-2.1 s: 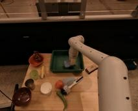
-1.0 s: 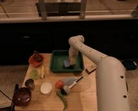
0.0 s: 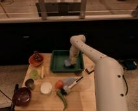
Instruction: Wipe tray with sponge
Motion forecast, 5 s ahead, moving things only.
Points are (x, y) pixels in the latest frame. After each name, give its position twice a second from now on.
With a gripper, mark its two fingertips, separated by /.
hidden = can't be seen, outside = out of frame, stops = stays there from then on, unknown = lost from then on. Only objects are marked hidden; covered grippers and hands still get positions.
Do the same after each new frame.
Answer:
blue sponge: (70, 63) (70, 63) (70, 63) (69, 64) (69, 66) (72, 66) (73, 64) (70, 64) (69, 65) (72, 64) (71, 63)
robot's right gripper: (72, 62)/(71, 61) (72, 61)/(72, 61) (72, 61)/(72, 61) (71, 62)/(71, 62) (70, 64)/(70, 63) (74, 65)/(74, 64) (75, 62)/(75, 61) (70, 61)/(70, 61) (71, 65)/(71, 65) (77, 64)/(76, 63) (72, 61)/(72, 61)

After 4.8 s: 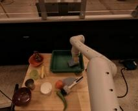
blue sponge: (73, 63) (69, 65) (72, 68) (73, 65) (70, 64) (71, 64) (73, 65) (69, 65) (69, 67) (74, 66) (72, 64)
robot's right gripper: (74, 62)/(74, 61) (70, 63)/(70, 62) (73, 67)/(73, 66) (75, 63)/(75, 63) (70, 63)/(70, 62) (72, 66)/(71, 66) (75, 64)/(75, 63) (70, 62)/(70, 62) (69, 66)/(69, 66) (76, 65)/(75, 65) (73, 62)/(72, 61)

